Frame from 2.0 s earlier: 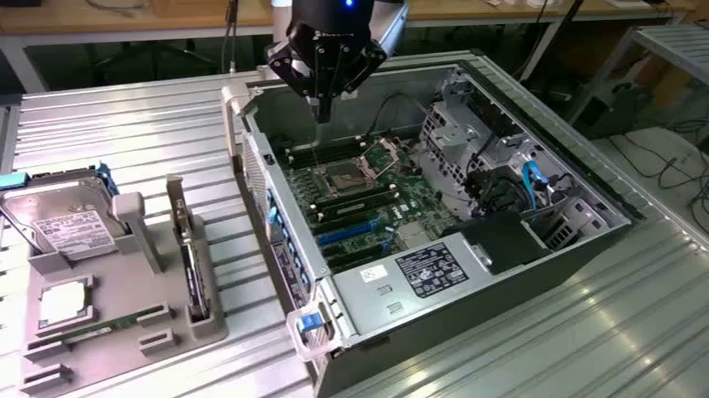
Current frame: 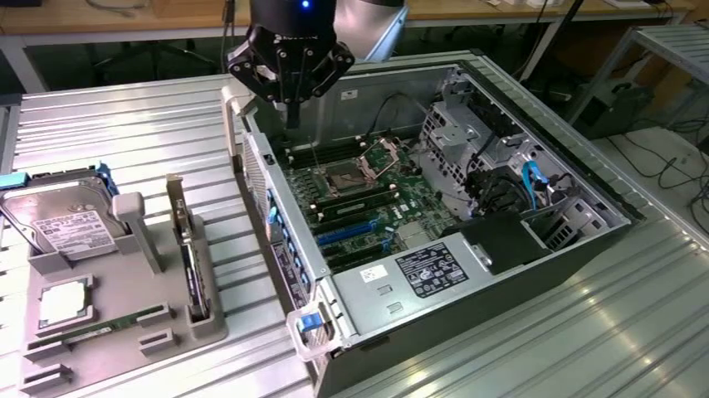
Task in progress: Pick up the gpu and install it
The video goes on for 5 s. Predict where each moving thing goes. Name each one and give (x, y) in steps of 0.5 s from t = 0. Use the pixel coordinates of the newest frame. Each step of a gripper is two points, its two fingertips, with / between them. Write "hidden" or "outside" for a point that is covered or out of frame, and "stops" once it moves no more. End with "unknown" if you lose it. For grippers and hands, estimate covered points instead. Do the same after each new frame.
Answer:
gripper: (291, 124)/(290, 124) (285, 125)/(285, 125) (280, 126)/(280, 126) (275, 127)/(275, 127) (270, 128)/(269, 128) (265, 129)/(264, 129) (259, 130)/(258, 130) (251, 132)/(250, 132) (244, 133)/(244, 133) (236, 138)/(236, 138) (231, 142)/(230, 142)

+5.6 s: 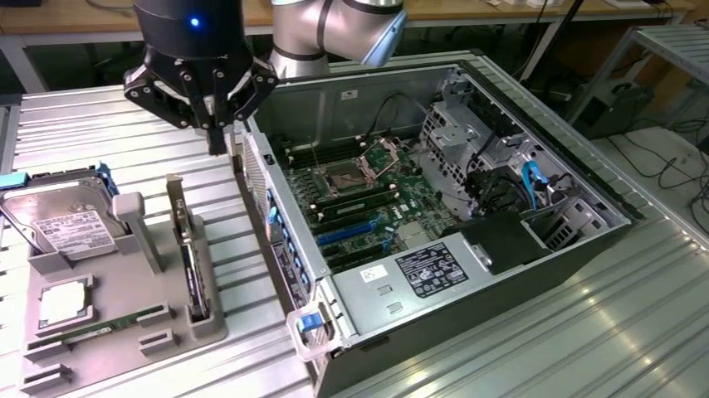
gripper: (219, 149)/(218, 149) (206, 155)/(206, 155) (188, 162)/(187, 162) (176, 166)/(175, 166) (165, 170)/(164, 170) (152, 175)/(151, 175) (143, 177)/(142, 177) stops

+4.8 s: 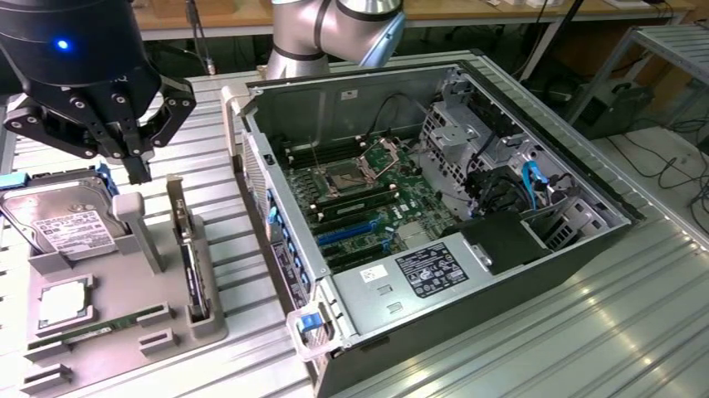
gripper: (143, 177)/(141, 178) (154, 175)/(130, 180) (163, 172)/(119, 181) (170, 174)/(111, 185) (172, 179)/(113, 191) (173, 183)/(116, 195) (175, 189)/(118, 201) (176, 192)/(120, 204) (177, 197)/(123, 209) (179, 201)/(125, 213) (180, 203)/(126, 216)

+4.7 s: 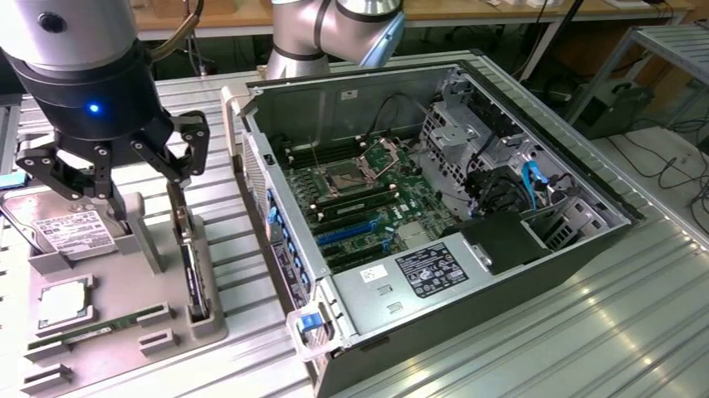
gripper: (179, 202)/(126, 214) (180, 204)/(127, 216) (181, 207)/(128, 219) (182, 209)/(130, 222) (182, 211)/(131, 224) (183, 214)/(132, 227) (185, 219)/(134, 231) (186, 224)/(136, 237) (188, 230)/(137, 243) (189, 234)/(139, 247) (190, 236)/(141, 250)

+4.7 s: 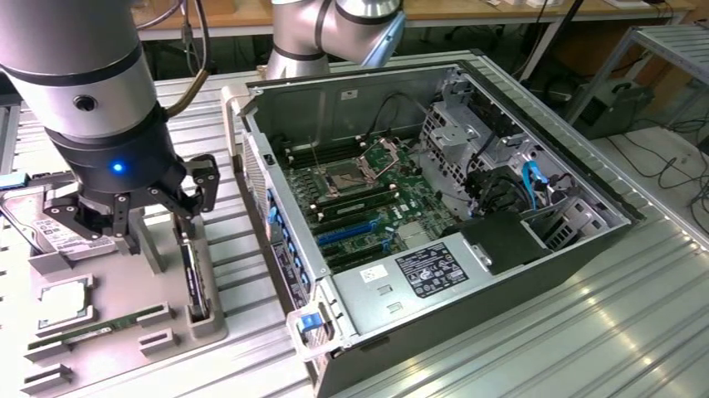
gripper: (190, 235)/(140, 248) (190, 237)/(141, 250) (191, 239)/(142, 252) (192, 241)/(143, 255) (192, 243)/(144, 257) (193, 246)/(146, 259) (194, 249)/(147, 262) (198, 252)/(151, 265) (201, 255)/(155, 269) (206, 259)/(162, 272) (210, 262)/(166, 273)

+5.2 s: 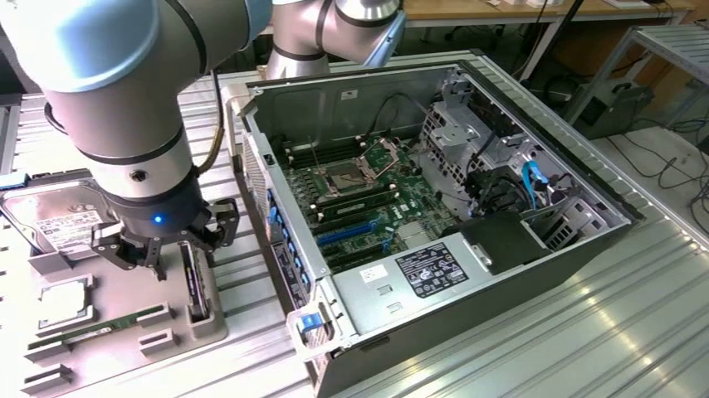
gripper: (210, 263)/(166, 275) (213, 267)/(170, 278) (213, 269)/(171, 279) (208, 271)/(179, 278) (205, 272)/(184, 277) (203, 272)/(188, 276) (203, 272)/(188, 276) (203, 272)/(188, 276) (203, 272)/(188, 276) (202, 267)/(186, 271) (200, 262)/(184, 266)

